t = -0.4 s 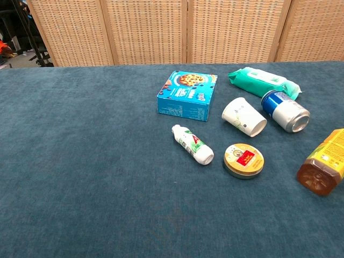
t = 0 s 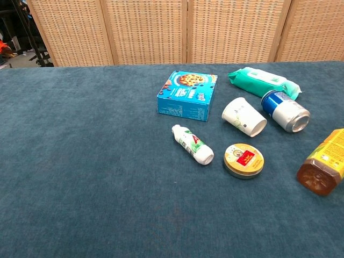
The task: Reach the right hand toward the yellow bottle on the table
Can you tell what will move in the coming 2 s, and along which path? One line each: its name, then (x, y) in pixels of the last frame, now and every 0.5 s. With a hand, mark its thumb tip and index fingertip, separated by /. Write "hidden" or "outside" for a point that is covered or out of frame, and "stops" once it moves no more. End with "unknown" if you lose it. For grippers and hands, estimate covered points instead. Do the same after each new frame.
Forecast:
right robot hand: outside outside outside (303, 90)/(262, 80) (282, 102)/(245, 92)

